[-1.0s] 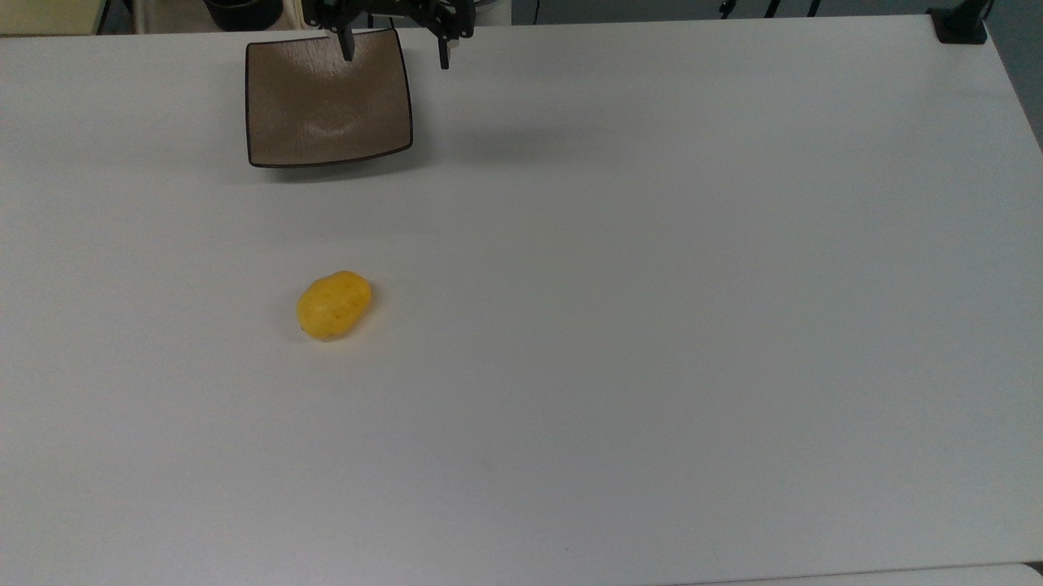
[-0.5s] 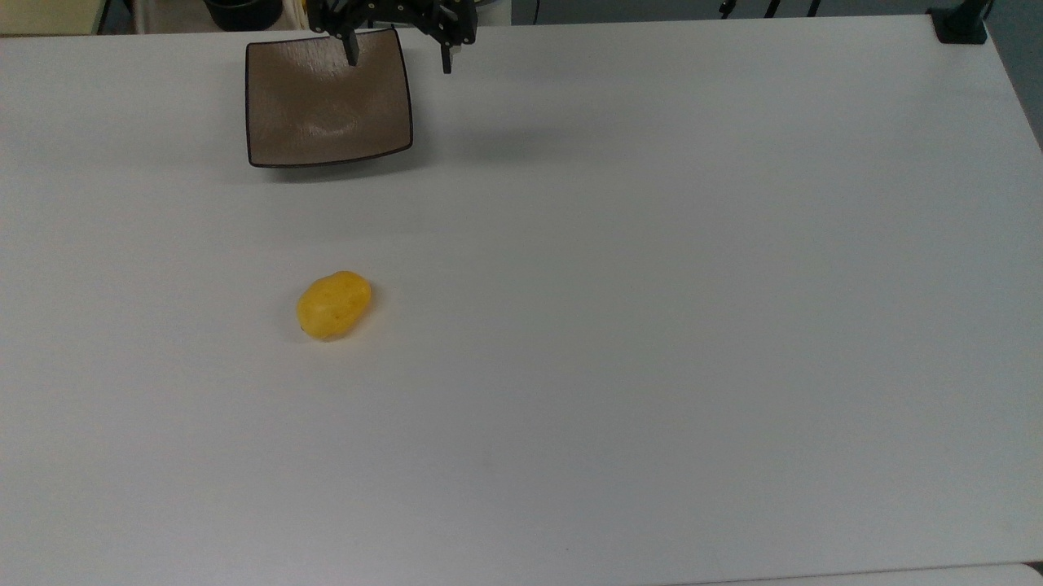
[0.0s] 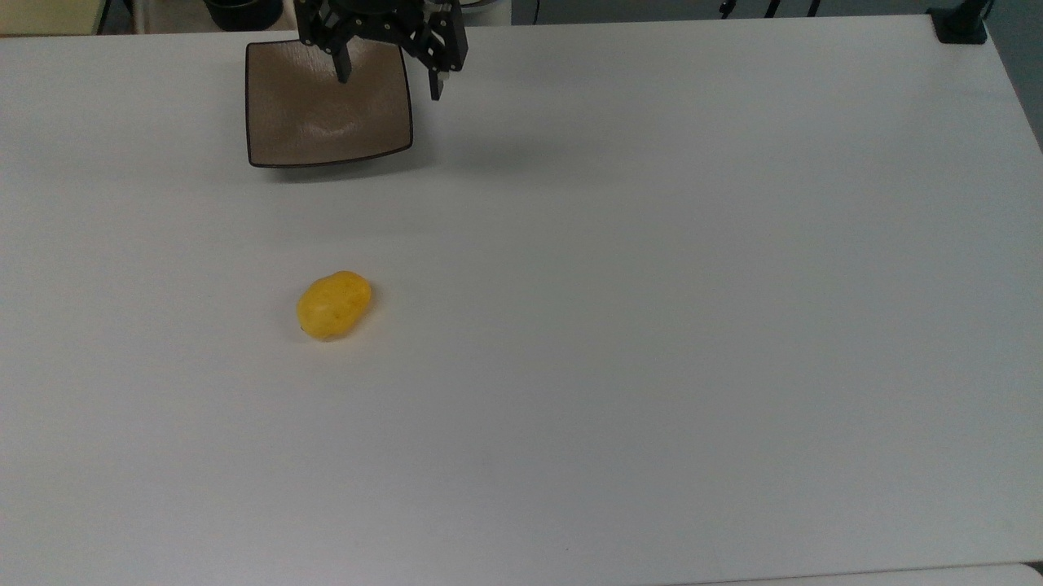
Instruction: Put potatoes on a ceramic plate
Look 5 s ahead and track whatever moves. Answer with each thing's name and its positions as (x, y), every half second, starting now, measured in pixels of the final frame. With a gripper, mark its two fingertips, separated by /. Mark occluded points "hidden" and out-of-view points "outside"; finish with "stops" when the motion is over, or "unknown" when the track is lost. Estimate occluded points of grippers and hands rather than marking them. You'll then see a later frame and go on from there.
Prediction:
yellow potato: (334, 304) (334, 304) (334, 304) (334, 304) (332, 304) (327, 301) (310, 301) (290, 220) (305, 119) (323, 95) (333, 67)
gripper: (349, 78)/(432, 93) (333, 125)/(398, 161) (304, 181)/(354, 225) (290, 267)/(332, 311) (290, 273)/(331, 317) (312, 293)/(344, 323) (297, 295)/(329, 326) (272, 217)/(312, 245) (286, 107)/(332, 126) (301, 95)/(349, 113) (295, 91)/(354, 113)

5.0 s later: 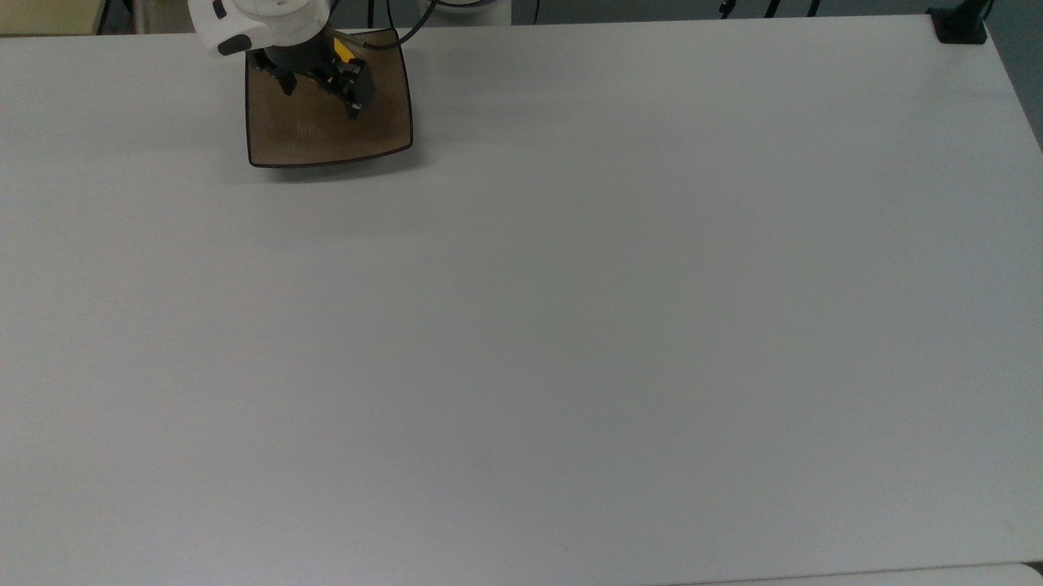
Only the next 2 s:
yellow potato: (334, 65) (344, 108) stops
gripper: (295, 91)/(354, 113) (283, 88)/(352, 105) (260, 58)/(340, 71) (314, 12)/(404, 17) (346, 27)/(435, 31)

